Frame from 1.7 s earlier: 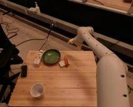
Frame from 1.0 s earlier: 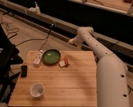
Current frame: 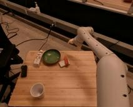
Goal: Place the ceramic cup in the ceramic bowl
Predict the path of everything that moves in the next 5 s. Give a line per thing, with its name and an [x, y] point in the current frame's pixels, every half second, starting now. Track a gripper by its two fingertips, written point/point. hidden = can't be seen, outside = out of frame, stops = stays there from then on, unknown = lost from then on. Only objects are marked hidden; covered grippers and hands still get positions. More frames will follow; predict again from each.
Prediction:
robot's right gripper: [71, 44]/[80, 51] [71, 44]/[80, 51] [69, 46]/[79, 52] [65, 53]/[76, 58] [61, 61]/[73, 64] [59, 64]/[72, 66] [58, 66]/[71, 67] [48, 73]/[62, 72] [40, 80]/[55, 77] [40, 81]/[54, 78] [38, 85]/[52, 81]

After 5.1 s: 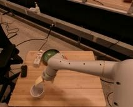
white ceramic cup: [38, 91] [38, 91] [41, 84] [45, 75] [49, 60] [51, 54] [52, 51] [53, 48] [51, 48] [51, 50] [53, 54]
robot's right gripper: [38, 85]/[52, 82] [40, 88]/[50, 86] [47, 84]/[49, 84] [52, 75]/[53, 74] [56, 59]/[57, 59] [58, 55]/[58, 55] [59, 53]/[59, 54] [59, 49]/[60, 49] [56, 49]/[56, 49] [56, 51]/[58, 52] [54, 54]/[63, 56]

